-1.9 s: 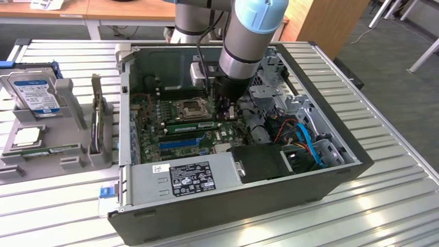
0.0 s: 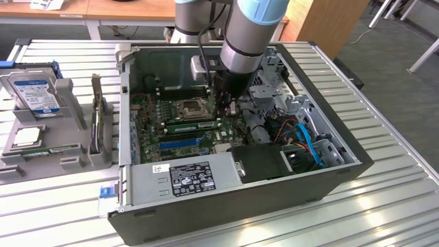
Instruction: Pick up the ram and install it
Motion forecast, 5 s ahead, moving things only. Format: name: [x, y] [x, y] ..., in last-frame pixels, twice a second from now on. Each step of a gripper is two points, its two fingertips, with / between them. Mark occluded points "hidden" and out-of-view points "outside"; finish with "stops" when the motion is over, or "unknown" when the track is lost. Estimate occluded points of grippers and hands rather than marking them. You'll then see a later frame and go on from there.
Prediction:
gripper: [217, 117]/[217, 117] [218, 113]/[218, 113] [218, 109]/[219, 109] [219, 105]/[219, 105] [220, 104]/[220, 104] [217, 104]/[217, 104] [208, 105]/[208, 105] [200, 105]/[200, 105] [199, 105]/[199, 105] [199, 103]/[199, 103] [200, 99]/[200, 99]

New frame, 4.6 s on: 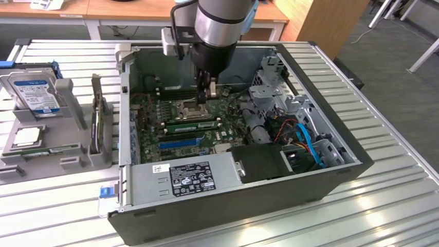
gripper: [199, 102]/[199, 102] [200, 98]/[200, 98] [200, 94]/[200, 94] [201, 92]/[201, 92] stops

